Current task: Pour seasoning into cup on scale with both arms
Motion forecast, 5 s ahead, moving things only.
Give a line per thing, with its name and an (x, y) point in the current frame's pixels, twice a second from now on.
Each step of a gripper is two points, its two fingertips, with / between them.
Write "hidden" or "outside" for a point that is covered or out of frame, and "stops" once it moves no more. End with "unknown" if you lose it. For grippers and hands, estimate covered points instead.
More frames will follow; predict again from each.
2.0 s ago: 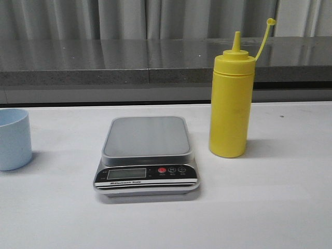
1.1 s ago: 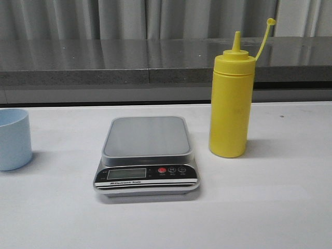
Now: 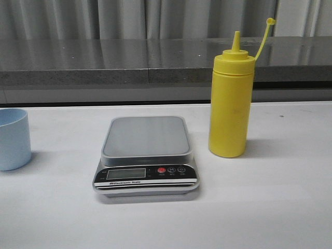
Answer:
light blue cup: (8, 139) (8, 139) (8, 139) (8, 139) (8, 138) (17, 114) (31, 75) (116, 77) (143, 109) stops
robot's left gripper: outside outside outside outside outside outside outside (87, 58)/(88, 57) (120, 90)/(122, 90) (120, 90)/(123, 90) (106, 83)/(136, 80)

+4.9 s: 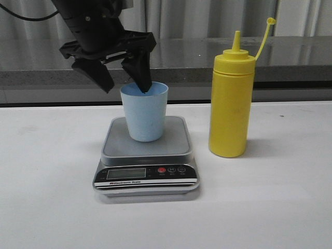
robot's left gripper: (108, 89)/(136, 87) (60, 12)/(92, 5) outside outside stops
robot's right gripper: outside outside outside outside outside outside outside outside outside (289, 70)/(323, 63) (261, 89)/(300, 81)

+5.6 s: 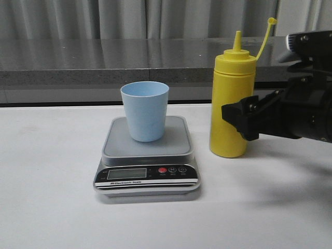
yellow squeeze bottle: (232, 101) (232, 101) (233, 101) (234, 93) (229, 82) (224, 81) (222, 73) (220, 68) (220, 63) (217, 65) (221, 51)
robot's right gripper: (236, 111)/(270, 102) (222, 101)/(254, 94) (217, 99)/(245, 92) (216, 98)/(241, 91) (218, 91)/(239, 74) (204, 87)/(215, 62) (218, 90)/(215, 62) (218, 83)/(209, 55) (218, 80)/(207, 52) (210, 81)/(207, 52) (205, 80)/(210, 52)

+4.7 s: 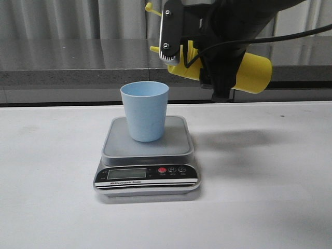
yellow squeeze bottle: (216, 65) (224, 42) (235, 29) (256, 56) (255, 79) (247, 96) (242, 100) (239, 103) stops
robot's right gripper: (208, 81)/(208, 52) (204, 75)/(213, 49) (217, 16)/(242, 7) (243, 48)/(272, 43) (237, 78)/(264, 73) (229, 96)/(255, 89) (221, 103)/(245, 95) (216, 109)/(246, 99) (220, 119)/(251, 108) (251, 97)/(288, 89) (312, 26)/outside

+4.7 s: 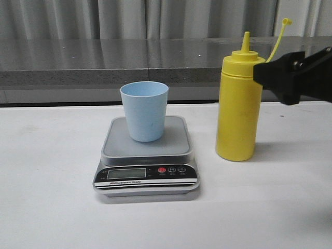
robot's right gripper: (271, 69)/(312, 62) outside outside stops

